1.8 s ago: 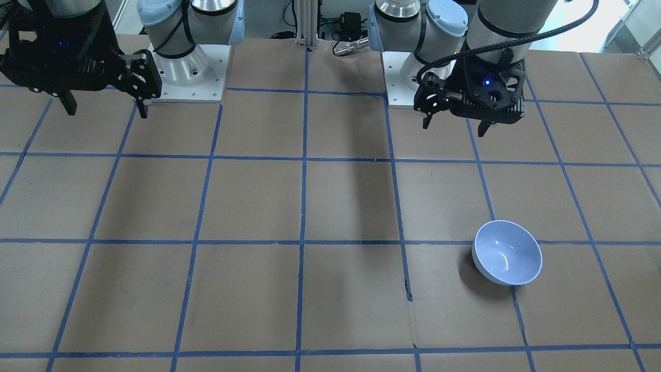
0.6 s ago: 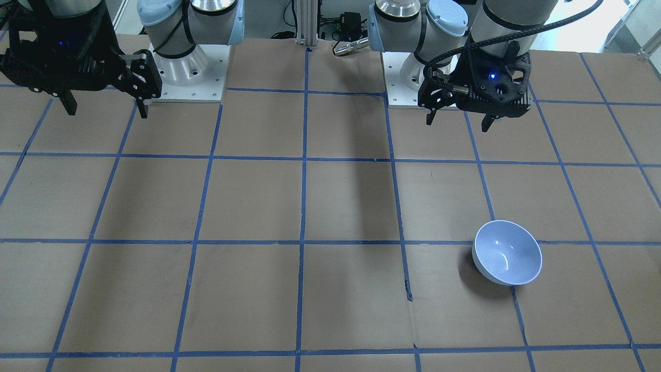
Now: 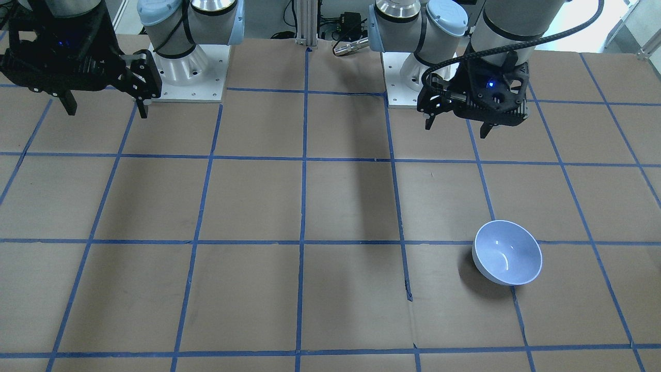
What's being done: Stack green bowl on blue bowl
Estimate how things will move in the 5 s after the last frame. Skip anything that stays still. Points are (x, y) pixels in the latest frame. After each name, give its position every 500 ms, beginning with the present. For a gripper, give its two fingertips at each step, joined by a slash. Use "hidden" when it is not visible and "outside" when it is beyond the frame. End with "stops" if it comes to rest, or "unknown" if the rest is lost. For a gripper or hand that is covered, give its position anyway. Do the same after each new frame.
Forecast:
robot's left gripper: (478, 136)/(429, 128) (500, 137)/(449, 130) (550, 149)/(498, 135) (594, 167)/(544, 145) (655, 185)/(606, 160) outside/(643, 168) outside outside outside outside outside

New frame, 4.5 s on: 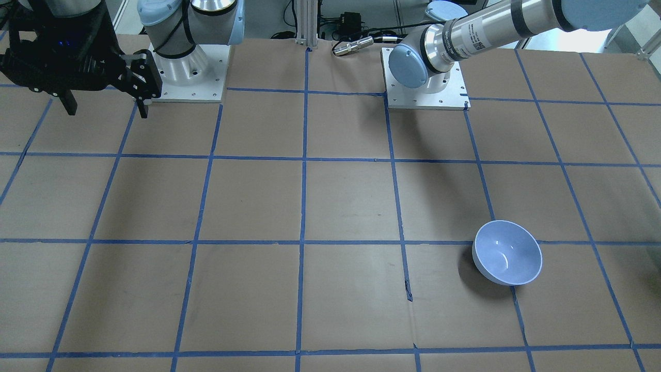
robot's left gripper: outside outside outside outside outside outside outside outside outside outside (660, 247)/(658, 245)

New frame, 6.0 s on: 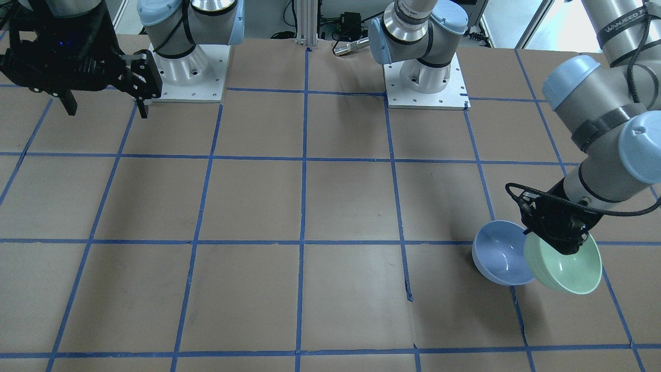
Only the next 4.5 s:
green bowl: (563, 262) (543, 259) (524, 256) (513, 253) stops
robot's left gripper: (529, 235)/(527, 233) (509, 228)/(506, 227) (499, 225)/(496, 223) (503, 231)/(485, 218) (514, 227)/(475, 204) (515, 209)/(468, 197) (501, 179)/(450, 173) (482, 152)/(430, 145) (474, 139)/(423, 132) (474, 139)/(423, 131)

